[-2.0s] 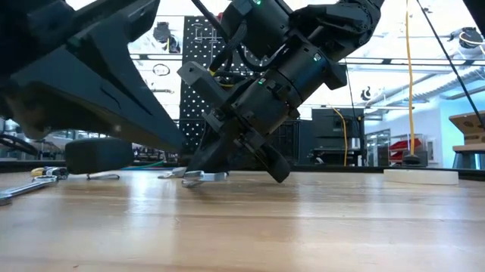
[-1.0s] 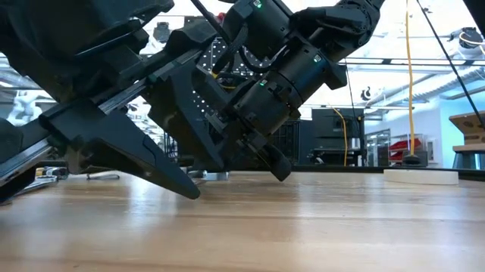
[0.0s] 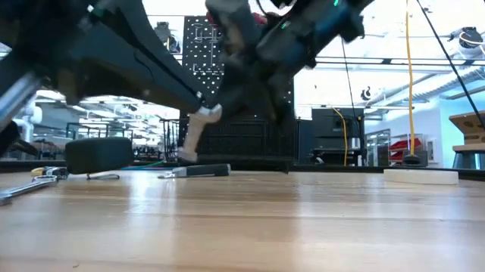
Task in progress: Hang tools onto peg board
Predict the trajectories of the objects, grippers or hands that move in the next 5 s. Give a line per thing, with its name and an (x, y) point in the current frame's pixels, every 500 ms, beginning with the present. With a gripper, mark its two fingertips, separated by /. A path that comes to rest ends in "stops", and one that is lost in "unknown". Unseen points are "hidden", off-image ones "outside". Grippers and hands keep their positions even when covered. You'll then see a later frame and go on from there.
small silver wrench: (198, 133) (218, 60) (235, 1) hidden hidden hidden hidden hidden hidden hidden hidden
robot's left gripper: (199, 97)/(198, 100) (183, 15)/(182, 18) outside outside outside outside outside outside outside outside outside
robot's right gripper: (206, 127)/(206, 127) (261, 50)/(261, 50) outside outside outside outside outside outside outside outside outside

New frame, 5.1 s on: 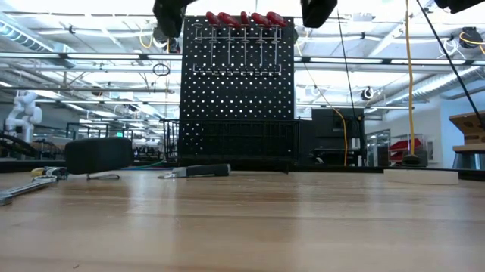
small silver wrench: hidden hidden hidden hidden (220, 17) (210, 31) (197, 50) (187, 65) (190, 71) (193, 76) (194, 81)
robot's left gripper: outside outside outside outside (222, 35)/(222, 33) (215, 61)/(215, 60) (191, 82)/(191, 81) (191, 83)/(191, 82) (191, 96)/(190, 95) stops
robot's right gripper: outside outside outside outside/(286, 9) (284, 63)/(287, 74) (282, 117)/(286, 116) (271, 120)/(275, 117) (253, 116)/(257, 119) (254, 126)/(258, 128) (251, 123)/(256, 126) (255, 129)/(260, 131)

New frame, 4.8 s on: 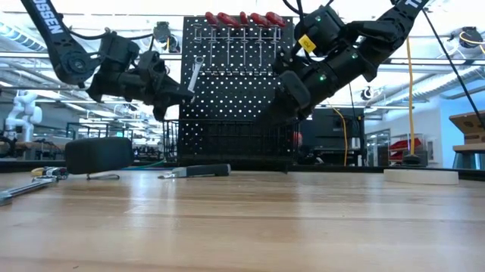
small silver wrench: (195, 79) (192, 84) (191, 88) (195, 92) (198, 94) (197, 94) (197, 94) (197, 94) (198, 94) hidden hidden
robot's left gripper: (194, 97)/(194, 96) (190, 101)/(190, 100) (191, 105)/(191, 104) (188, 118)/(191, 110) (183, 115)/(186, 105) (180, 59)/(177, 45) (167, 37)/(157, 18) (112, 80)/(91, 54) (54, 105)/(25, 74) (1, 112)/outside (13, 131)/outside
robot's right gripper: (254, 127)/(258, 129) (255, 129)/(260, 132) (254, 127)/(258, 130) (254, 128)/(259, 131) (256, 131)/(260, 133) (256, 130)/(261, 134) (239, 93)/(242, 103) (227, 52)/(226, 68) (131, 108)/(138, 116) (86, 138)/(87, 138) (51, 139)/(51, 139)

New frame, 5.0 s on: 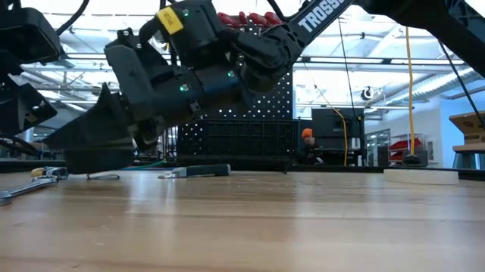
robot's left gripper: (13, 131)/outside (27, 130)/outside (27, 130)/outside (25, 130)/outside (25, 130)/outside (22, 131)/outside (23, 130)/outside (9, 137)/outside (37, 152)/outside (56, 175)/outside (46, 186)/(24, 194)
robot's right gripper: (51, 139)/(51, 139) (53, 151)/(53, 151) (59, 135)/(59, 135) (56, 126)/(56, 126) (56, 126)/(56, 126) (52, 136)/(52, 136) (47, 169)/(47, 169) (70, 197)/(70, 197) stops

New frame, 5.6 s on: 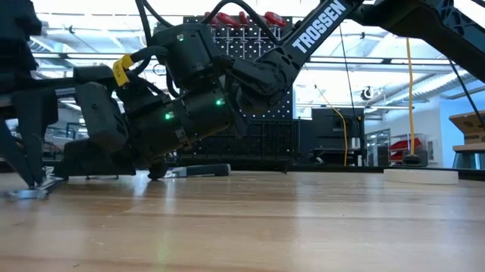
large silver wrench: (36, 190) (39, 182) (38, 183) (58, 181) (61, 176) (60, 136) (108, 59) (185, 26) (196, 32) (198, 31) (204, 36)
robot's left gripper: (38, 181)/(37, 181) (52, 172)/(32, 177) (62, 181)/(29, 192) (75, 192)/(61, 198) (74, 183)/(70, 184) (70, 150)/(67, 152) (111, 37)/(110, 38) (180, 21)/(179, 23) (191, 26)/(190, 28) (193, 25)/(192, 26) (203, 36)/(203, 37)
robot's right gripper: (70, 189)/(70, 189) (72, 187)/(72, 187) (73, 188)/(73, 188) (73, 185)/(73, 185) (73, 180)/(73, 180) (114, 164)/(118, 166) (200, 102)/(202, 107) (227, 6)/(223, 18) (210, 21)/(208, 34) (210, 34)/(207, 70) (192, 18)/(191, 54)

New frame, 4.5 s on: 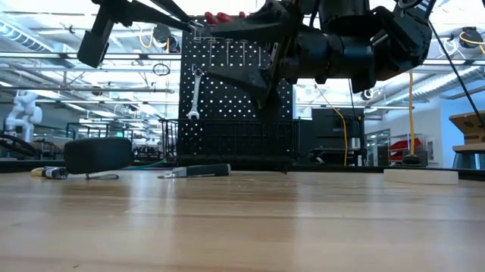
large silver wrench: (198, 31) (204, 36) (198, 39) (194, 39) (203, 47) (211, 22) (213, 11) (212, 5) (213, 2) stops
robot's left gripper: (193, 25)/(192, 26) (203, 36)/(203, 37) (201, 38)/(200, 40) (204, 33)/(198, 45) (184, 17)/(174, 42) (167, 55)/(155, 60) outside (209, 1)/outside outside (234, 3)/(234, 1) (232, 7)/(233, 5)
robot's right gripper: (210, 34)/(207, 70) (192, 18)/(191, 54) (189, 31)/(189, 51) (191, 51)/(191, 52) (199, 66)/(199, 66) (206, 50)/(206, 51) (211, 13)/(211, 14) (211, 13)/(211, 14) (211, 14)/(211, 15) (211, 18)/(211, 19) (212, 18)/(214, 32)

